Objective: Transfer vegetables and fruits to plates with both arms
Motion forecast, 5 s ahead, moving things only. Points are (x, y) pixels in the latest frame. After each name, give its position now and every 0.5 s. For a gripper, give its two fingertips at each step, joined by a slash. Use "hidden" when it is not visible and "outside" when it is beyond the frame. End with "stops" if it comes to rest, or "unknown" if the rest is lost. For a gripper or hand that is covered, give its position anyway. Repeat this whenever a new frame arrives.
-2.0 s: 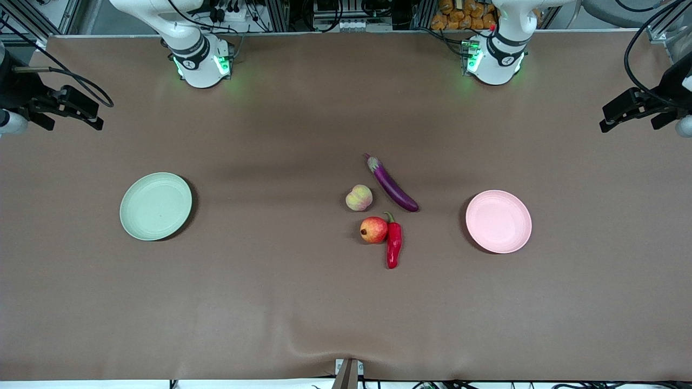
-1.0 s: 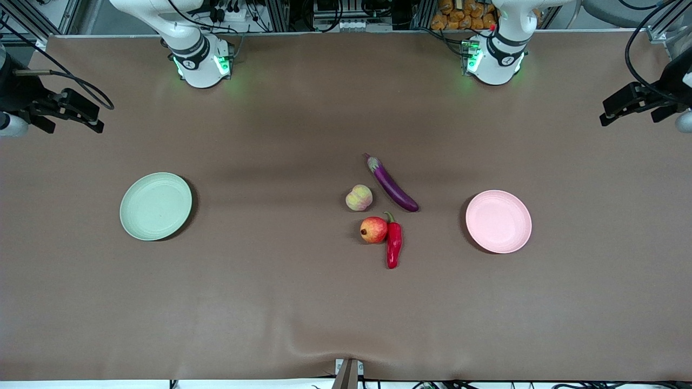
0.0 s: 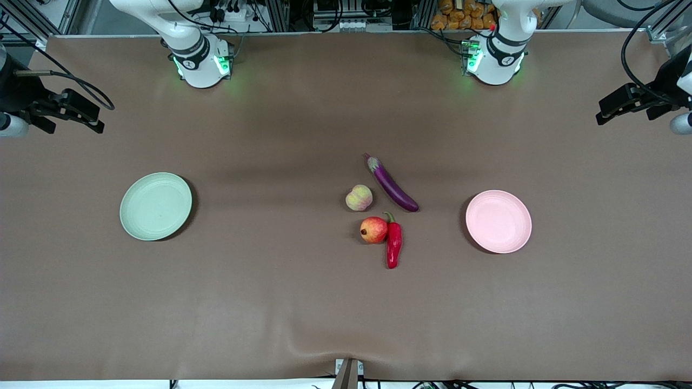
purple eggplant: (394, 185) (394, 185) (394, 185) (394, 185) (394, 185) (394, 185) (394, 185) (400, 185) (436, 198) (494, 207) (526, 214)
robot's left gripper: (599, 121)/(646, 116) (585, 125)/(629, 120) (516, 153)/(554, 144) (446, 175)/(477, 161) (400, 183)/(425, 166) (383, 190)/(404, 172) (383, 188)/(401, 172) (388, 189)/(396, 181) (424, 200)/(434, 193) (492, 212)/(504, 207) (517, 217)/(529, 213)
robot's right gripper: (56, 130)/(101, 129) (56, 130)/(101, 129) (56, 130)/(101, 129) (57, 130)/(101, 130) (57, 131)/(101, 131) (59, 134)/(103, 134) (60, 135)/(104, 135) (62, 135)/(105, 135) (66, 138)/(109, 137) (132, 151)/(171, 147) (235, 186)/(267, 191)

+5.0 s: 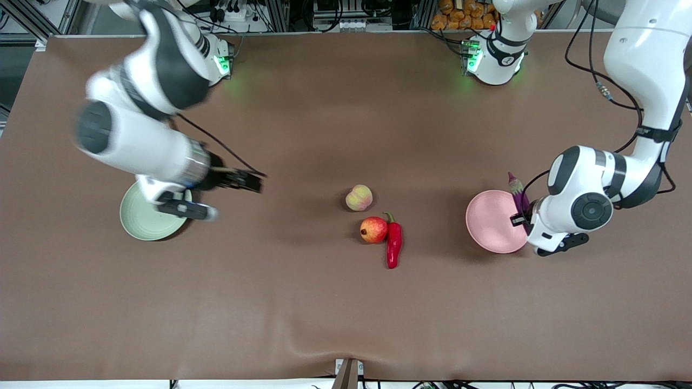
purple eggplant: (527, 214) (520, 215) (517, 216) (516, 217) (516, 217) (514, 217) (510, 218) (507, 220) stops
yellow-green peach: (359, 198) (359, 198) (359, 198) (359, 198) (358, 198) (321, 206) (223, 215) (171, 204) (158, 193) stops
robot's left gripper: (518, 217)/(530, 213) (515, 219)/(527, 214) (512, 220)/(524, 216) (512, 221)/(523, 216) (512, 221)/(523, 217) (510, 221)/(521, 216) (507, 221)/(522, 215) (496, 230)/(524, 219) (458, 237)/(487, 226) (416, 246)/(445, 238) (388, 258)/(414, 247)
robot's right gripper: (228, 184)/(260, 189) (305, 191)/(334, 200) (333, 196)/(359, 206) (341, 192)/(366, 203) (348, 194)/(368, 202) (313, 202)/(333, 211) (207, 220)/(229, 224) (147, 202)/(166, 202) (146, 192)/(163, 190) (138, 193)/(162, 190) (117, 203)/(146, 197)

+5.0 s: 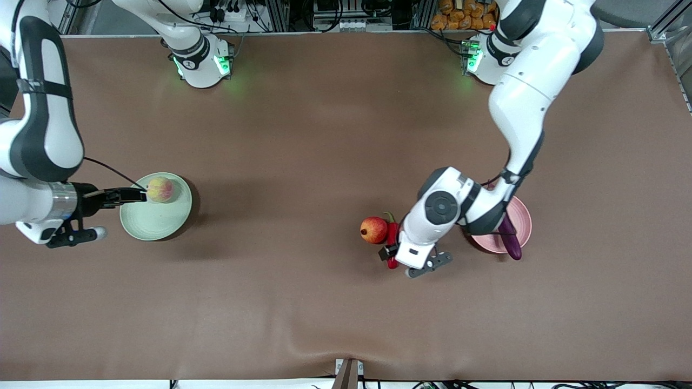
red chili pepper: (394, 242) (396, 242) (431, 240) (483, 230) (497, 224) (491, 221) stops
robot's left gripper: (386, 257)/(412, 246) (386, 254)/(404, 246) (425, 252)/(433, 248) (485, 243)/(495, 242) (490, 237)/(500, 235) (489, 233)/(499, 231) (480, 235)/(510, 229) (514, 235)/(551, 225) (580, 202)/(623, 193) (594, 175)/(642, 168) (608, 148)/(653, 145)
robot's right gripper: (115, 203)/(144, 197) (122, 201)/(149, 200) (209, 192)/(238, 201) (303, 209)/(328, 224) (343, 219)/(364, 236) (349, 229)/(371, 244) (344, 237)/(372, 242) (349, 233)/(378, 232) (352, 238)/(381, 236) (355, 244)/(380, 242) (354, 245)/(379, 243)

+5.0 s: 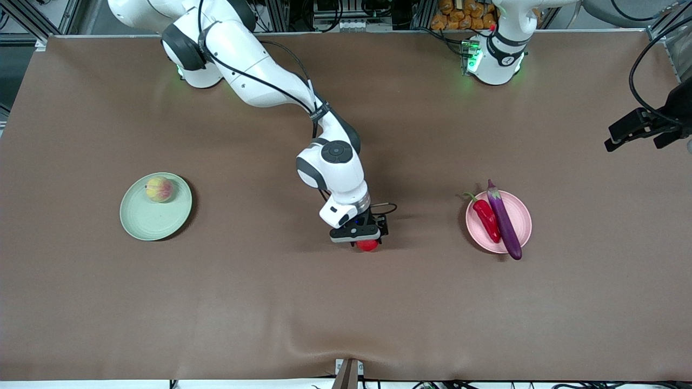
red pomegranate: (367, 239) (338, 238) (263, 229) (182, 216) (171, 209) stops
robot's right gripper: (354, 245)/(379, 243) (325, 242)/(352, 246) (254, 240)/(281, 244) (164, 226)/(191, 224) (160, 216)/(184, 214) (157, 216)/(180, 212) (149, 215)/(175, 211) (135, 219)/(163, 214) (93, 215)/(126, 208) (58, 170)/(99, 170) (30, 125)/(70, 128)

